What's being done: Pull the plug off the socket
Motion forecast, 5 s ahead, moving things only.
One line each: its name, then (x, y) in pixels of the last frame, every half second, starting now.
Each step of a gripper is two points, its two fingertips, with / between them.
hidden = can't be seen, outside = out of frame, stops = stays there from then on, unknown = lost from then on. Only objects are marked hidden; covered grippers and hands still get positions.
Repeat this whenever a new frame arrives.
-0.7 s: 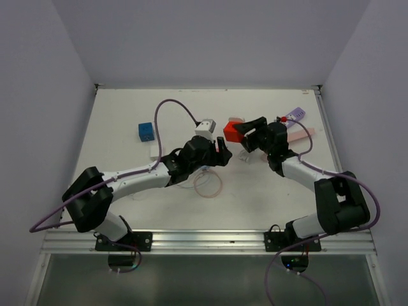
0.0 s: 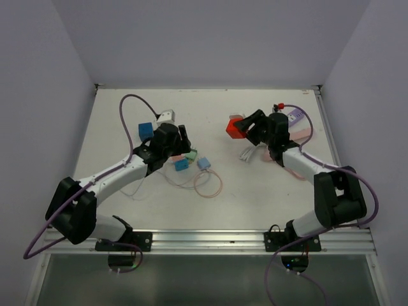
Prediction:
red cube socket: (236, 128) (238, 143) (237, 156) (231, 157) (226, 154) (222, 157) (220, 161) (218, 161) (215, 160) (213, 162) (215, 164)
white plug: (237, 117) (234, 132) (231, 146) (225, 147) (222, 143) (218, 144) (215, 146) (214, 147) (213, 147) stops
robot's left gripper: (175, 146)/(190, 143) (163, 151)/(178, 149) (166, 150)/(180, 148) (166, 138)/(186, 136) (197, 147)/(217, 152) (192, 143)/(212, 147) (189, 140)/(209, 141) (194, 144)/(211, 139) (205, 148)/(221, 142) (206, 146)/(218, 141) (206, 144)/(219, 140)
robot's right gripper: (235, 124)/(242, 132) (234, 142)/(245, 144) (233, 155)/(244, 154) (228, 157)/(239, 154) (222, 154)/(233, 151) (220, 156)/(231, 152) (218, 162)/(228, 157) (217, 162)/(227, 157) (213, 160)/(223, 155) (212, 162)/(221, 158) (214, 165)/(223, 160)

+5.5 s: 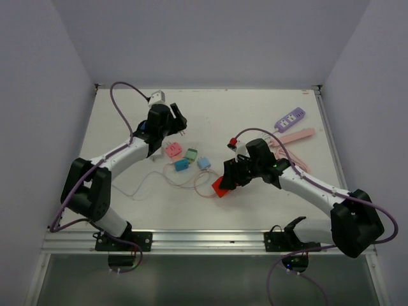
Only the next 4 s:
red cube socket: (221, 187) (224, 159) (230, 137) (239, 129) (243, 127) (250, 130) stops
white plug: (180, 128) hidden hidden (151, 176) stops
robot's left gripper: (171, 125)/(185, 120) (142, 148)/(157, 143) (139, 170)/(154, 166) (139, 174)/(159, 169) (137, 158)/(159, 154) (130, 149)/(152, 145) (110, 146)/(135, 139) (72, 146)/(100, 134) (62, 168)/(89, 154)
robot's right gripper: (220, 187)/(229, 182) (216, 167)/(226, 164) (231, 129)/(241, 134) (238, 124)/(245, 131) (241, 121)/(253, 131) (251, 119)/(267, 127) (268, 112)/(288, 119) (298, 132)/(325, 139) (307, 150)/(334, 156)

